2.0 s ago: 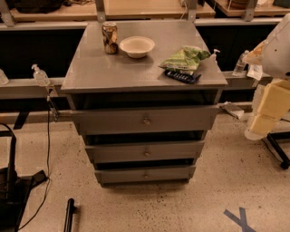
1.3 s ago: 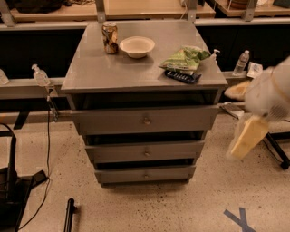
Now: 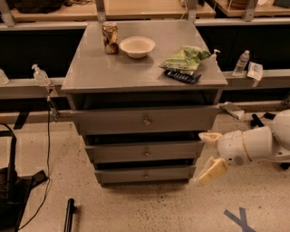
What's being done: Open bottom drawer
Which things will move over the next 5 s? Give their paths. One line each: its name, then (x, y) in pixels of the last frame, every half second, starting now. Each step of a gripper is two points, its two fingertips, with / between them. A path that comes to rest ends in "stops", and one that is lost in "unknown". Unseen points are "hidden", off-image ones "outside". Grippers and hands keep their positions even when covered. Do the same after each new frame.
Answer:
robot gripper: (199, 135)/(195, 183) (183, 134)/(181, 181) (175, 156)/(180, 196) (172, 178)/(181, 212) (170, 179)/(176, 215) (168, 180)/(171, 217) (168, 171)/(168, 209) (171, 166)/(167, 203) (170, 165)/(164, 202) (168, 166)/(162, 203) (165, 166)/(160, 202)

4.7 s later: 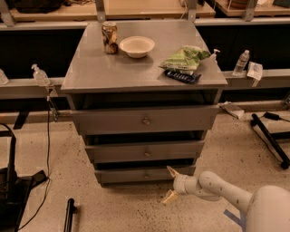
robot gripper: (167, 166)/(162, 203) (165, 165)/(160, 201) (165, 162)/(158, 196) (166, 161)/(159, 194) (167, 160)/(159, 191) (166, 161)/(159, 188) (163, 164)/(158, 183) (162, 164)/(159, 176) (161, 164)/(160, 173) stops

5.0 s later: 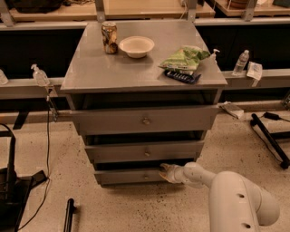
robot gripper: (161, 164)/(159, 173) (161, 167)/(160, 174) (161, 167)/(160, 174) (162, 167)/(160, 177) (164, 165)/(159, 185) (168, 161)/(161, 192) (168, 162)/(163, 194) (169, 164)/(164, 197) (169, 166)/(165, 200) (169, 169)/(166, 202) (167, 171)/(167, 204)

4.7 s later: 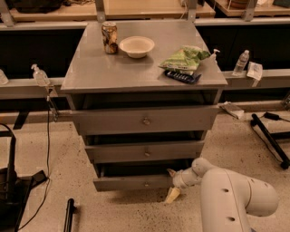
robot gripper: (168, 169)/(166, 203) (167, 172)/(167, 205) (168, 173)/(168, 207) (169, 171)/(168, 206) (169, 165)/(167, 200) (173, 164)/(170, 197) (174, 165)/(170, 194) (174, 169)/(169, 190) (172, 174)/(170, 188) (173, 173)/(170, 190) (173, 171)/(169, 195)

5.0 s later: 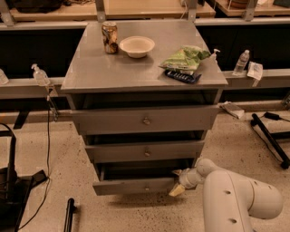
robot gripper: (173, 171)/(169, 195) (171, 174)/(169, 203) (170, 176)/(169, 207) (171, 177)/(169, 208) (171, 177)/(168, 205) (170, 177)/(167, 203) (170, 177)/(167, 203) (170, 177)/(167, 197) (170, 177)/(167, 193) (170, 177)/(167, 193) (170, 177)/(168, 200)

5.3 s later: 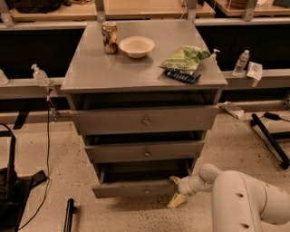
robot gripper: (170, 177)/(168, 207) (171, 176)/(172, 211) (171, 174)/(173, 208) (170, 176)/(170, 198) (170, 176)/(170, 189) (172, 174)/(172, 180) (173, 173)/(173, 175) (173, 173)/(174, 176) (172, 173)/(172, 176) stops

